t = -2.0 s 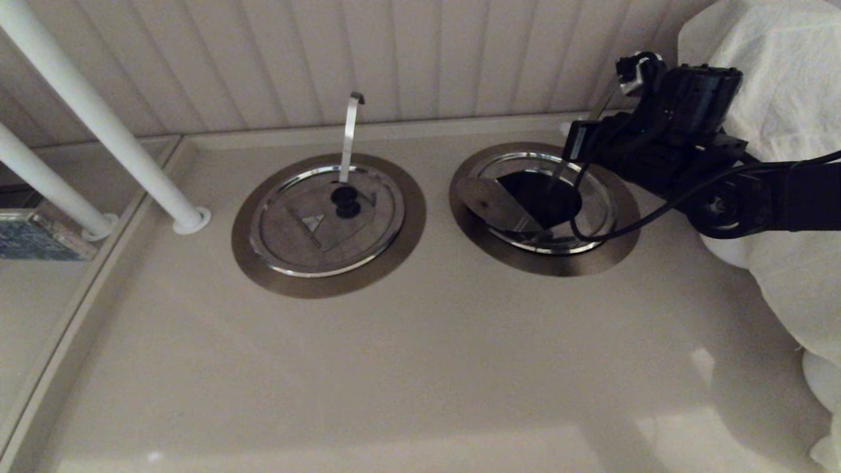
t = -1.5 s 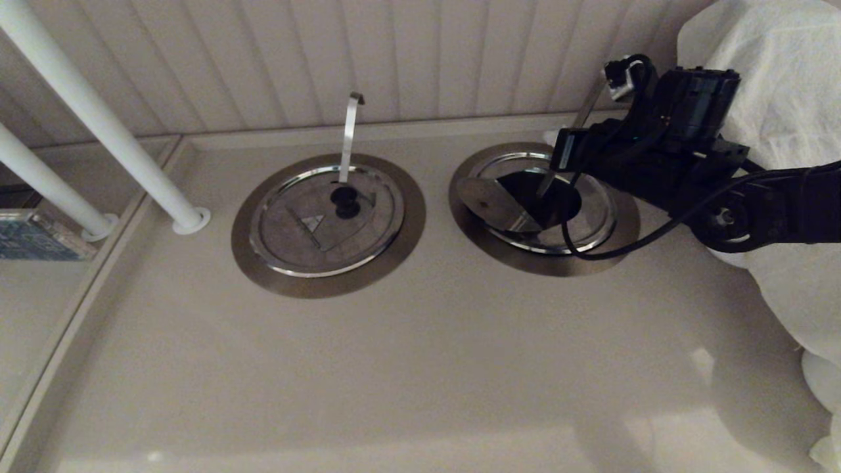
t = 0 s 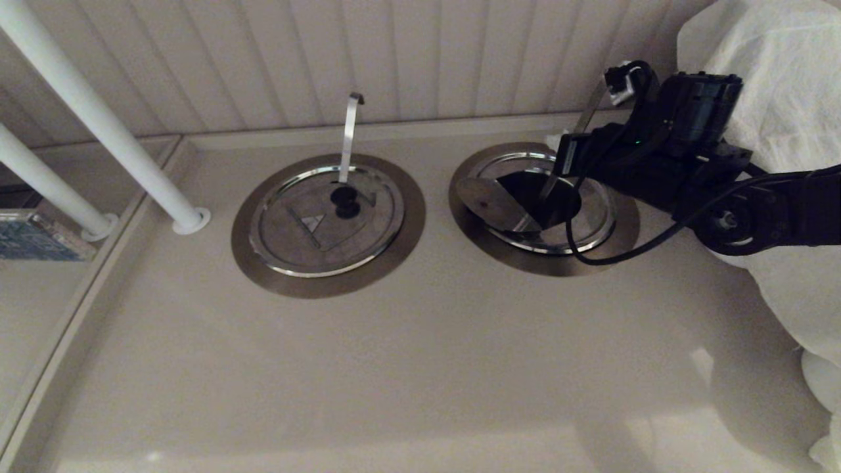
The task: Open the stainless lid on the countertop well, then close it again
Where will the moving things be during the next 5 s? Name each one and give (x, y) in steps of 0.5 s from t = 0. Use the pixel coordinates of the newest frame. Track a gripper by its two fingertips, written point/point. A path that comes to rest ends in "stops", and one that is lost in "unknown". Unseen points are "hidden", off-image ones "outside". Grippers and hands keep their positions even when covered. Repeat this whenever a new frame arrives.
robot's right gripper: (551, 137)/(552, 137) (564, 144)/(565, 143) (562, 142)/(563, 142) (547, 147)/(572, 145) (528, 146)/(569, 145) (501, 158)/(549, 156) (531, 142)/(586, 136) (533, 151)/(594, 138) (550, 225)/(615, 173) (513, 252)/(571, 202) (492, 242)/(550, 201)

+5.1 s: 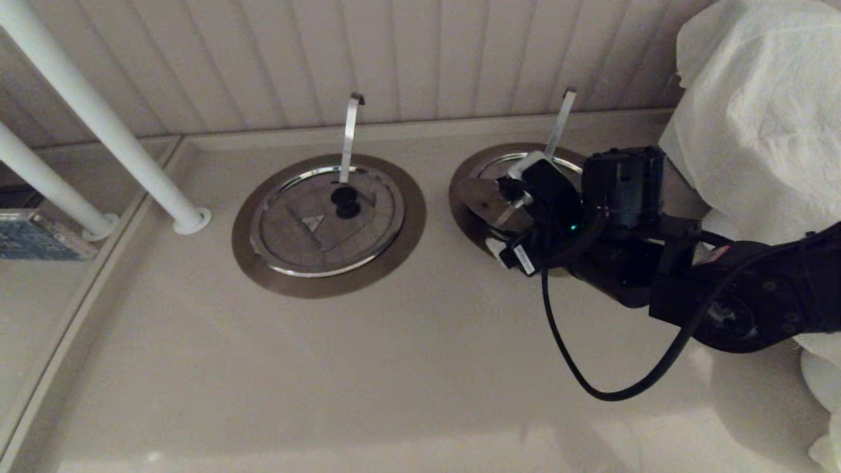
robot's right gripper: (490, 239)/(547, 199) (505, 212)/(564, 177) (555, 163)/(623, 133) (564, 134)/(639, 110) (585, 130)/(624, 119) (763, 118)/(765, 118) outside outside outside outside outside

